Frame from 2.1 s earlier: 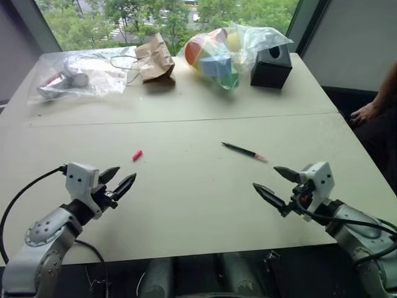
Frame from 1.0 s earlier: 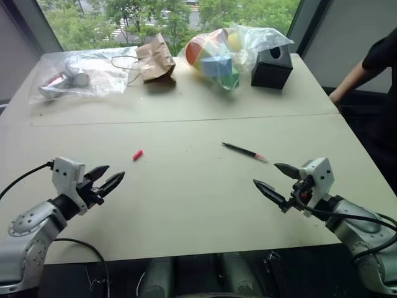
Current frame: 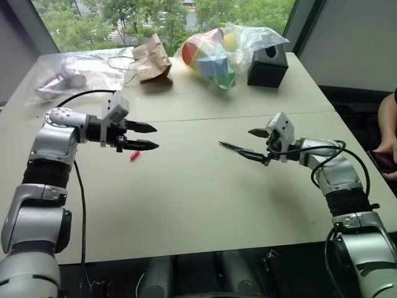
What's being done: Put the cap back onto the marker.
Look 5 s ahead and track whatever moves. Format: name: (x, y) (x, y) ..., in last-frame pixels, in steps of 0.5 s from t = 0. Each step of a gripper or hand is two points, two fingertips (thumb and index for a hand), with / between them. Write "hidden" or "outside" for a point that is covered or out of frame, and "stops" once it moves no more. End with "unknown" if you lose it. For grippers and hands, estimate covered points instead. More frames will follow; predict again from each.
black marker: (244, 152) (244, 152) (244, 152) (237, 153) (214, 152) (216, 155) (229, 161) (229, 160) (231, 154) (233, 147) (233, 141)
red marker cap: (137, 155) (137, 155) (137, 155) hidden (137, 155) (137, 155) (137, 155) (138, 154) (147, 148) (162, 139) (177, 133)
left gripper: (157, 130)/(159, 146) (158, 128)/(163, 143) (157, 133)/(162, 148) (150, 137)/(156, 151) (121, 145)/(130, 157) (123, 148)/(134, 157) (130, 150)/(142, 159) (133, 150)/(141, 157) (143, 145)/(148, 151) (159, 136)/(162, 142) (175, 130)/(176, 136)
right gripper: (248, 132)/(235, 150) (237, 134)/(226, 150) (234, 140)/(227, 154) (228, 146)/(225, 151) (206, 147)/(205, 152) (209, 151)/(207, 156) (221, 156)/(219, 162) (221, 155)/(219, 160) (223, 150)/(220, 155) (224, 142)/(222, 148) (225, 136)/(223, 143)
human hand: (396, 161)/(381, 163) (394, 155)/(384, 161) (394, 153)/(389, 165) (395, 156)/(392, 167) (396, 162)/(394, 170) (396, 162)/(394, 170) (396, 159)/(394, 168) (394, 152)/(393, 164) stops

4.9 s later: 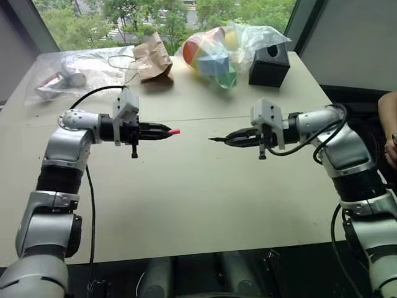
black marker: (234, 141) (228, 140) (226, 140) (225, 140) (225, 141) (226, 142) (229, 140) (221, 142) (221, 142) (220, 139) (250, 134)
red marker cap: (174, 132) (191, 137) (194, 137) (195, 138) (200, 139) (204, 140) (208, 138) (228, 135) (229, 135) (226, 134) (258, 126)
left gripper: (171, 129)/(172, 135) (189, 134)/(190, 140) (191, 134)/(193, 140) (193, 135)/(194, 141) (197, 136)/(198, 142) (202, 137)/(202, 143) (205, 135)/(206, 142) (226, 132)/(225, 140) (228, 133)/(227, 141) (234, 118)/(234, 144) (213, 92)/(219, 113)
right gripper: (226, 137)/(224, 143) (220, 136)/(219, 142) (218, 135)/(217, 142) (217, 136)/(216, 142) (218, 137)/(217, 143) (220, 138)/(218, 144) (223, 137)/(221, 143) (220, 142)/(217, 147) (218, 142)/(215, 148) (218, 138)/(216, 144) (248, 132)/(246, 137)
human hand: (395, 153)/(393, 166) (395, 152)/(395, 166) (394, 149)/(394, 164) (390, 136)/(392, 156) (392, 143)/(394, 161) (393, 150)/(394, 167) (396, 163)/(386, 174) (392, 160)/(384, 173) (392, 160)/(385, 173) (393, 160)/(385, 173) (388, 158)/(382, 171)

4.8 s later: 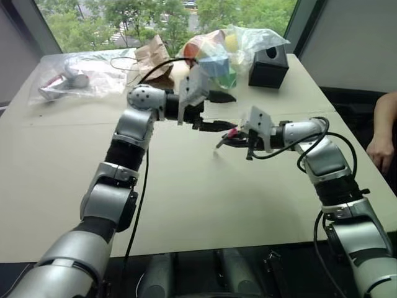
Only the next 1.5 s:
black marker: (226, 139) (287, 125) (297, 147) (304, 165)
red marker cap: (233, 132) (296, 116) (290, 142) (285, 161)
left gripper: (236, 100)/(238, 126) (178, 80)/(192, 93) (169, 109)/(183, 121) (162, 133)/(177, 143)
right gripper: (224, 137)/(222, 142) (284, 124)/(282, 130) (297, 146)/(295, 154) (308, 159)/(305, 178)
human hand: (393, 160)/(385, 173) (381, 156)/(379, 168) outside outside

